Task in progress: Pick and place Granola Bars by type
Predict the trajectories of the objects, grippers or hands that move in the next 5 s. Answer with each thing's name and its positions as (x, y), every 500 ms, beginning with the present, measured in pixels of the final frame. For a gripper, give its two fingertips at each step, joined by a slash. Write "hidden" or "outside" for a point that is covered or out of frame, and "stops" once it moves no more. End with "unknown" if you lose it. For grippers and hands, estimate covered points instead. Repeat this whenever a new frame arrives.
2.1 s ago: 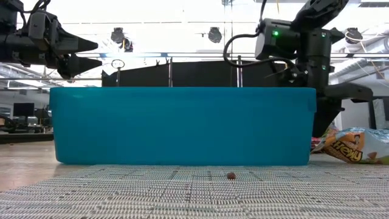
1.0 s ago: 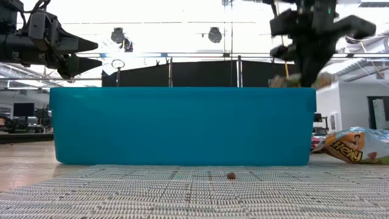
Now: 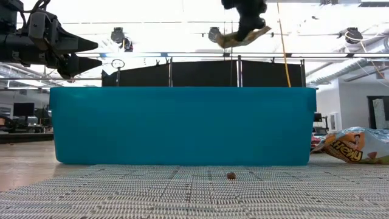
green and tan granola bar: (242, 38) (229, 60) (216, 82) hidden hidden hidden hidden hidden hidden hidden hidden
robot's right gripper: outside (215, 28)/(215, 28) (216, 57)/(216, 57) (217, 81)/(217, 81) (220, 93)/(220, 93) (220, 103)/(220, 103) (224, 108)/(224, 108) (219, 108)/(223, 108) (216, 103)/(224, 104) (210, 76)/(216, 78) (205, 27)/(212, 32)

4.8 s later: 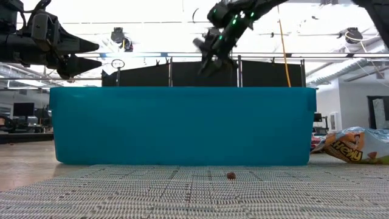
orange and blue Chewy granola bar: (357, 146) (357, 146) (357, 146) (357, 146) (357, 146) (357, 146) (357, 146) (358, 145) (359, 143) (366, 107) (370, 47)
robot's right gripper: (206, 47)/(212, 50) outside/(215, 0) outside outside outside outside outside outside outside outside outside

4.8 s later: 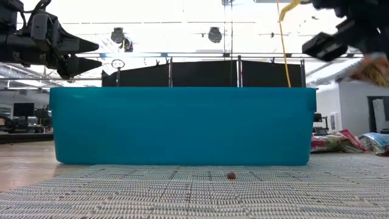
orange and blue Chewy granola bar: (373, 72) (366, 11) hidden hidden (237, 30) (199, 63) (193, 85) hidden hidden hidden hidden
robot's right gripper: outside outside outside outside outside (199, 36)/(199, 36) (198, 60)/(198, 60) (203, 79)/(203, 79) (204, 93)/(204, 93) (210, 104)/(210, 104) (207, 105)/(208, 106)

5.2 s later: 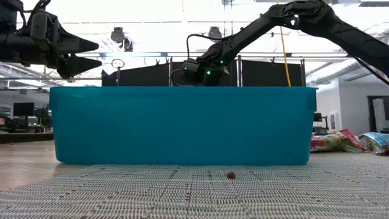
robot's right gripper: (208, 106)/(210, 106) (205, 105)/(213, 106) (207, 87)/(215, 89) (218, 59)/(225, 60) (268, 60)/(283, 58) (301, 75)/(317, 69) (319, 81)/(336, 73) (332, 89)/(349, 80) (336, 96)/(353, 88) (338, 97)/(351, 90) (343, 98)/(349, 94)

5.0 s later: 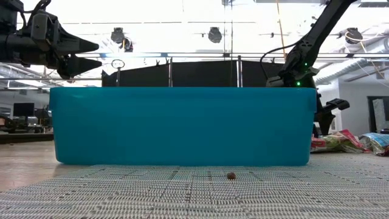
yellow and silver granola bar: hidden hidden hidden hidden (266, 56) (230, 68) (226, 84) hidden hidden hidden hidden
robot's right gripper: (343, 98)/(349, 94) (339, 91)/(339, 91) (317, 58)/(317, 58) (307, 23)/(307, 23) (282, 1)/(282, 1) (241, 13)/(241, 13) (245, 38)/(245, 38) (266, 66)/(266, 66) (267, 73)/(274, 72) (258, 61)/(275, 59) (266, 26)/(273, 31)

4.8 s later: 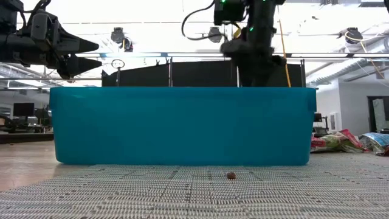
robot's right gripper: (261, 42)/(272, 45) outside/(291, 10) outside outside outside outside outside outside outside outside outside

